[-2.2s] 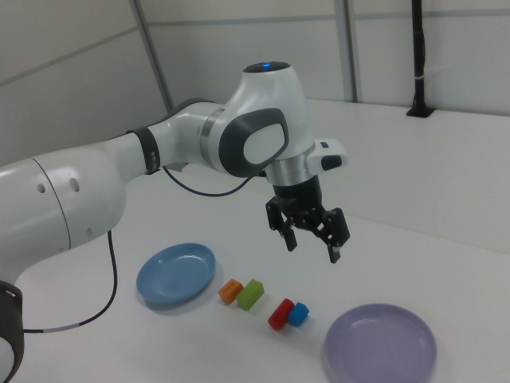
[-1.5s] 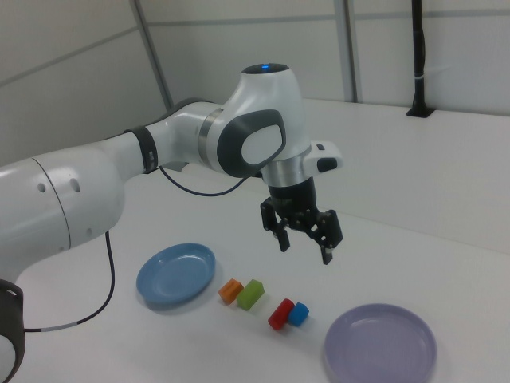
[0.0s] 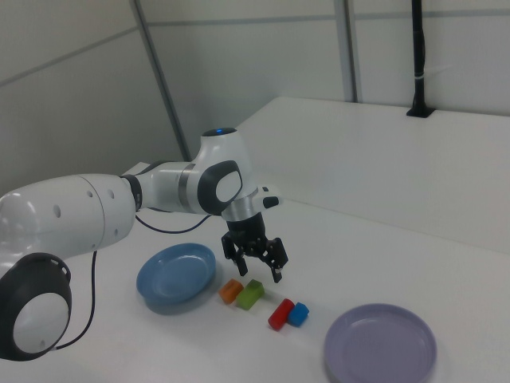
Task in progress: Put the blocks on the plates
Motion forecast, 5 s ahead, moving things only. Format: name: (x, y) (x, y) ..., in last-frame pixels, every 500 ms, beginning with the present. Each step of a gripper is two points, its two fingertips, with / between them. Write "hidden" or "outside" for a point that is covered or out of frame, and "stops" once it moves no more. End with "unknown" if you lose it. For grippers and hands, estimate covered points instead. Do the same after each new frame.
green block: (250, 294) (251, 294) (251, 294) (251, 284) (235, 279) (207, 280) (179, 281) stops
gripper: (277, 281)/(246, 275) (278, 287)/(248, 283) (267, 291)/(250, 289) (264, 291)/(253, 289) (244, 253)/(233, 252) (192, 260)/(181, 259) (191, 275)/(180, 275) (198, 264)/(172, 265) (234, 265)/(205, 259) (244, 285)/(221, 272) (245, 296)/(222, 284)

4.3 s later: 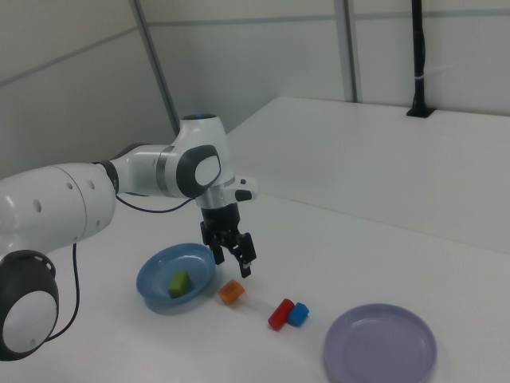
orange block: (231, 291) (233, 293) (235, 294) (237, 296) (217, 272) (201, 256) (199, 265) (198, 274) stops
gripper: (246, 275)/(222, 264) (244, 293)/(221, 280) (245, 300)/(223, 288) (239, 301)/(230, 295) (233, 271)/(224, 267) (204, 260)/(195, 257) (205, 268)/(190, 265) (229, 255)/(205, 246) (288, 285)/(260, 275) (285, 317)/(256, 306) (286, 326)/(257, 315)

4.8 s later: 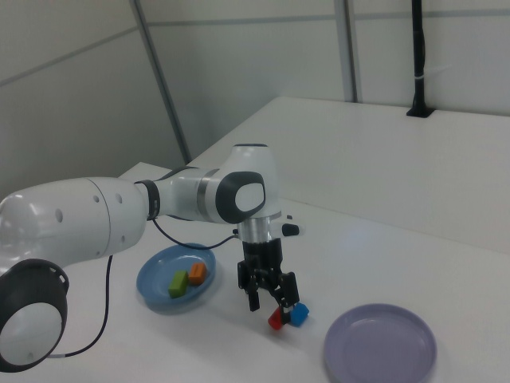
red cylinder block: (281, 314) (280, 312) (278, 309) (277, 306) (317, 325) (357, 345) (374, 354) (385, 361) (395, 368) (400, 370) (403, 372)
gripper: (285, 322)/(257, 310) (290, 329)/(260, 318) (282, 330)/(258, 320) (277, 319)/(266, 314) (318, 322)/(306, 315) (368, 361)/(355, 351) (371, 369)/(357, 358) (378, 361)/(346, 337) (334, 323)/(300, 301) (311, 308)/(276, 294) (310, 313)/(276, 300)

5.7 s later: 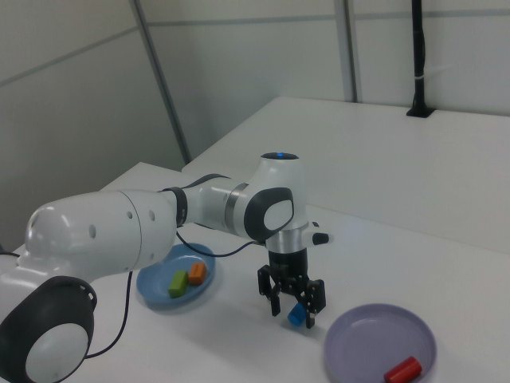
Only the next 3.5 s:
blue cube block: (298, 314) (309, 309) (319, 304) (334, 312) (355, 336) (358, 340) stops
gripper: (310, 326)/(278, 315) (302, 327)/(288, 322) (308, 314)/(294, 309) (346, 334)/(331, 326) (361, 350)/(345, 341) (373, 342)/(338, 322) (336, 279)/(298, 265) (317, 260)/(280, 248)

